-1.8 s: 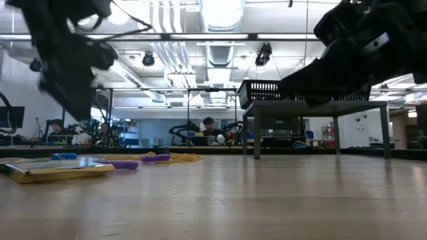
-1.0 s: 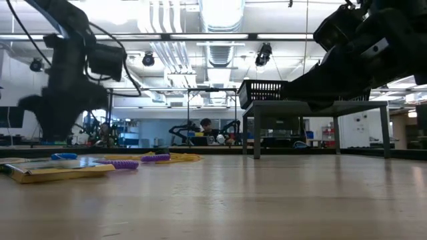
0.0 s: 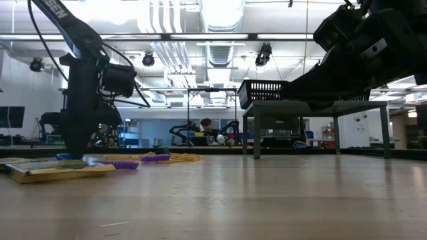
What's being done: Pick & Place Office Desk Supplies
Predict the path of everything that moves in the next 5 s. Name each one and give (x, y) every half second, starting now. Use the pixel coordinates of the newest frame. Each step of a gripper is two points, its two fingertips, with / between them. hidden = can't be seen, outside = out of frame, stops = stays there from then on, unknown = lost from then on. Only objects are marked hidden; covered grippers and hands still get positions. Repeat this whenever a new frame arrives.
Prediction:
blue spiral wristband: (69, 157) (125, 117) (181, 77) (223, 25) hidden hidden hidden hidden (272, 108) (354, 100) (337, 49)
robot's left gripper: (72, 159)/(74, 159) (90, 155)/(90, 155) (194, 81)/(194, 80) (217, 8)/(217, 7) outside outside outside outside (209, 77)/(206, 66) (209, 81)/(209, 73) (209, 81)/(210, 73)
robot's right gripper: (282, 93)/(280, 95) (281, 93)/(279, 96) (278, 93)/(277, 96) (272, 74)/(270, 80) outside outside outside outside (273, 128)/(272, 128) (369, 98)/(369, 98) (331, 31)/(332, 31)

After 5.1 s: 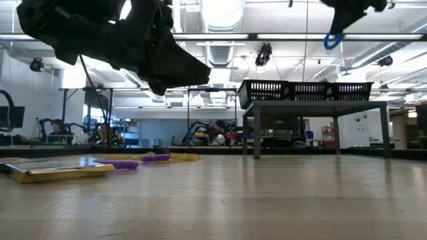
blue spiral wristband: (333, 39) (336, 62) (339, 81) hidden hidden hidden hidden hidden hidden hidden hidden
robot's left gripper: (209, 81)/(210, 73) (209, 81)/(210, 73) (208, 82)/(210, 73) (208, 83)/(209, 75) (208, 83)/(209, 75) (210, 77)/(212, 68) (204, 25)/(202, 6) (165, 87)/(167, 81) (119, 123)/(125, 120) (119, 144)/(129, 142) (122, 152)/(131, 149)
robot's right gripper: (332, 36)/(333, 36) (334, 69)/(335, 70) (337, 83)/(338, 83) (338, 91)/(340, 91) (337, 84)/(345, 83) (314, 37)/(318, 38) (290, 19)/(289, 23) (230, 91)/(234, 95) (224, 140)/(231, 137) (233, 153)/(234, 141) (253, 170)/(250, 154)

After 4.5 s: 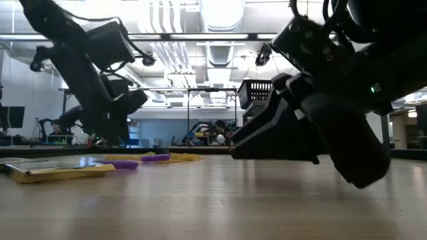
thin yellow rubber band: (123, 158) (124, 158) (125, 158) (131, 150) (161, 115) (190, 80) (210, 56) (212, 54) (219, 67) (235, 78) (245, 75)
robot's left gripper: (119, 144)/(129, 142) (122, 152)/(131, 149) (125, 160)/(133, 157) (127, 158)/(127, 158) (145, 121)/(145, 121) (187, 70)/(187, 70) (208, 38)/(209, 38) (211, 33)/(211, 33) (208, 40)/(208, 39) (199, 65)/(206, 54) (199, 65)/(207, 54)
robot's right gripper: (233, 153)/(234, 141) (253, 170)/(250, 154) (254, 167)/(249, 150) (254, 167)/(251, 151) (264, 165)/(259, 150) (275, 85)/(268, 83) (242, 27)/(236, 41) (205, 47)/(209, 55) (213, 64)/(213, 65) (241, 55)/(241, 55) (260, 30)/(260, 30)

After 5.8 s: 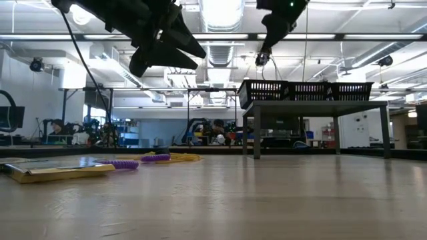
robot's left gripper: (198, 67)/(205, 56) (197, 67)/(205, 57) (197, 68)/(204, 58) (195, 71)/(203, 61) (182, 69)/(187, 62) (109, 93)/(100, 91) (66, 123)/(40, 128) (80, 129)/(47, 138) (103, 136)/(79, 154) (89, 150)/(77, 164) (91, 165)/(81, 182)
robot's right gripper: (263, 52)/(263, 52) (262, 68)/(263, 67) (258, 60)/(261, 59) (269, 44)/(266, 46) (302, 96)/(297, 98) (301, 142)/(295, 141) (297, 139)/(291, 138) (297, 140)/(292, 139) (305, 150)/(300, 149) stops

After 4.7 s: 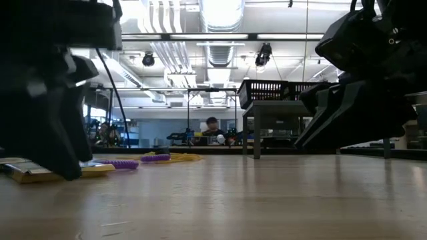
yellow Crayola crayon box: (59, 170) (53, 168) (37, 165) (41, 150) (126, 132) (229, 114) (254, 112) (261, 112) (294, 45) (307, 16) (302, 46)
robot's left gripper: (89, 160)/(77, 176) (89, 162)/(80, 176) (58, 152)/(54, 161) (58, 140)/(58, 140) (159, 95)/(159, 95) (241, 53)/(241, 53) (252, 40)/(252, 39) (247, 37)/(254, 33) (223, 44)/(237, 38) (221, 85)/(235, 79) (220, 88)/(233, 82)
robot's right gripper: (305, 150)/(300, 149) (305, 151)/(300, 150) (305, 151)/(300, 150) (305, 151)/(300, 149) (309, 118)/(290, 119) (285, 117)/(263, 110) (269, 117)/(255, 115) (270, 115)/(267, 116) (303, 51)/(301, 52) (311, 12)/(311, 13) (301, 51)/(302, 52)

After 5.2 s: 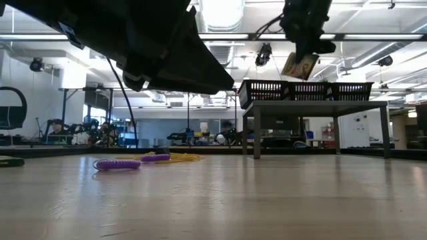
yellow Crayola crayon box: (300, 65) (298, 70) (296, 76) (295, 82) hidden hidden hidden hidden hidden hidden hidden
robot's left gripper: (219, 89)/(232, 84) (218, 90)/(232, 85) (218, 90)/(231, 85) (218, 90)/(231, 85) (218, 90)/(231, 85) (218, 90)/(231, 86) (218, 90)/(231, 86) (218, 90)/(231, 86) (218, 90)/(231, 86) (216, 93)/(229, 90) (124, 117)/(134, 114)
robot's right gripper: (298, 63)/(299, 63) (292, 67)/(293, 68) (291, 76)/(292, 76) (290, 80)/(292, 81) (290, 87)/(292, 88) (287, 87)/(293, 90) (293, 86)/(303, 90) (298, 59)/(305, 62) outside (305, 17)/(297, 26) (315, 73)/(308, 81)

